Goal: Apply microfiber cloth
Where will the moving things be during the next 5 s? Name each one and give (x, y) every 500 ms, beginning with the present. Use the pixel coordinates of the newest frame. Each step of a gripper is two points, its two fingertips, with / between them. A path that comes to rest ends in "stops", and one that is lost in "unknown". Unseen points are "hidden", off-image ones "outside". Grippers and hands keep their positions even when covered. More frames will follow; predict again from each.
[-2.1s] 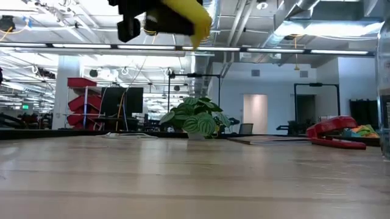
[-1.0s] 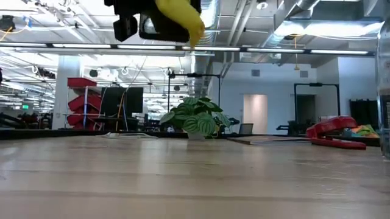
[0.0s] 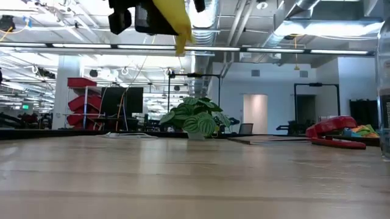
yellow microfiber cloth: (175, 16) (181, 25) (191, 28) (194, 18) (194, 19) (188, 17) (193, 26) (184, 13) (181, 10) (190, 11) (187, 13)
black smartphone: (158, 13) (159, 17) (168, 10) hidden (178, 2) hidden (177, 6) (181, 5) hidden (180, 2) (177, 11)
left gripper: (160, 5)/(155, 1) (161, 7)/(156, 1) outside outside outside outside outside outside outside outside (173, 7)/(168, 1)

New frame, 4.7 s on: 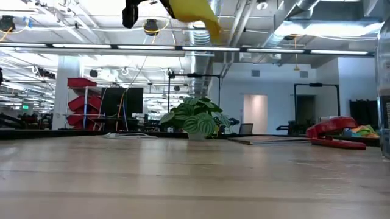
yellow microfiber cloth: (194, 10) (182, 15) (185, 32) (183, 36) (182, 33) (187, 29) (186, 30) (192, 31) (192, 25) (187, 16) (189, 9)
black smartphone: (180, 2) (175, 16) (162, 23) (166, 15) (171, 9) (180, 5) hidden (185, 2) hidden hidden (171, 13)
left gripper: outside (173, 7)/(168, 1) (165, 12)/(160, 5) (163, 7)/(158, 1) outside outside outside outside outside outside (170, 4)/(165, 1)

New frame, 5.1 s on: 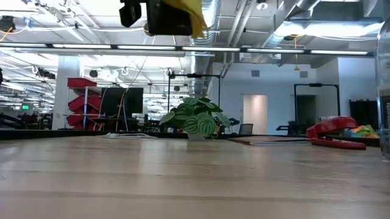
yellow microfiber cloth: (189, 7) (186, 12) (187, 13) (188, 18) (189, 23) (186, 30) (184, 31) (194, 22) (201, 20) (196, 16) (191, 11)
black smartphone: (171, 13) (168, 16) (172, 12) (170, 13) (169, 15) (166, 17) (167, 13) (178, 3) (182, 1) hidden hidden

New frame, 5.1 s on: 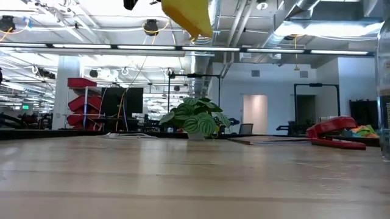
yellow microfiber cloth: (190, 10) (193, 7) (197, 7) (199, 18) (186, 10) (188, 8) (191, 8) (192, 15) (194, 10) (191, 16) (204, 36)
black smartphone: hidden hidden (174, 3) (163, 7) (158, 7) hidden hidden hidden hidden hidden hidden

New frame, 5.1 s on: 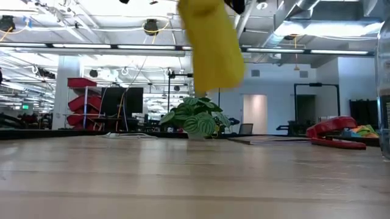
yellow microfiber cloth: (212, 43) (225, 127) (228, 107) (216, 120) (210, 145) stops
black smartphone: hidden (151, 1) (150, 2) (148, 1) (147, 1) hidden hidden hidden hidden (186, 14) (209, 39)
right gripper: (199, 7)/(205, 7) (212, 112)/(218, 112) (215, 74)/(221, 74) (215, 104)/(220, 104) (204, 80)/(219, 74) outside outside outside outside outside (233, 30)/(236, 19)

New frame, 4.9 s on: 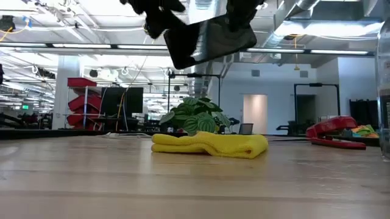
black smartphone: (210, 40) (204, 37) (199, 33) (200, 33) (202, 32) (202, 32) (203, 30) (207, 23) (213, 10) (224, 12) (232, 10)
clear spray bottle: (387, 82) (387, 82) (387, 82) (387, 82) (387, 82) (387, 82) (381, 81) (374, 81) (372, 81) (364, 81) (358, 81)
left gripper: (191, 40)/(184, 10) (189, 43)/(183, 23) (186, 46)/(182, 35) (192, 46)/(187, 36) (197, 45)/(192, 36) (199, 45)/(194, 37) (200, 44)/(195, 35) (203, 38)/(199, 30) (213, 22)/(210, 13) (226, 21)/(224, 12) (235, 18)/(233, 9)

